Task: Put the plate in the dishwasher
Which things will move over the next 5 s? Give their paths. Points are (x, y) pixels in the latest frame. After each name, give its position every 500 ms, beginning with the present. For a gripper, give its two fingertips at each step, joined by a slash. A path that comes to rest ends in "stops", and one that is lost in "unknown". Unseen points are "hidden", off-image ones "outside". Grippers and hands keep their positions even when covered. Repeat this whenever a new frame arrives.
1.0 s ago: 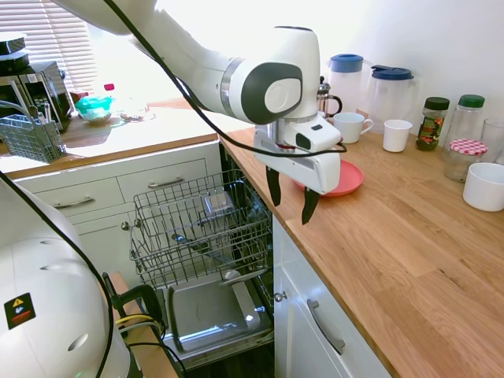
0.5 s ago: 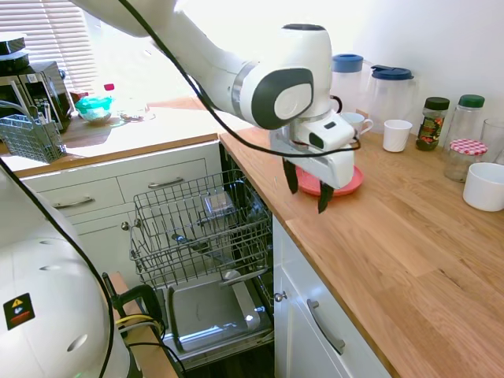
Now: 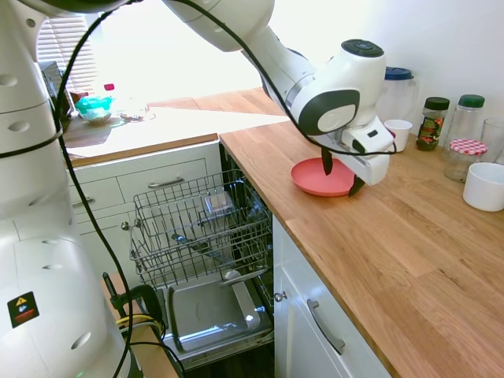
red plate: (325, 176) (324, 176) (323, 175) (323, 173) (315, 165) (266, 111) (202, 151) (179, 182) (175, 201) (170, 218) (169, 220)
robot gripper: (328, 175)/(350, 196) (331, 174)/(347, 192) (336, 175)/(348, 189) (342, 176)/(348, 186) (339, 168)/(342, 174) (287, 97)/(290, 100) (213, 129)/(217, 130) (178, 157)/(183, 157) (169, 177)/(174, 177) (165, 192)/(172, 191) (158, 197)/(169, 191)

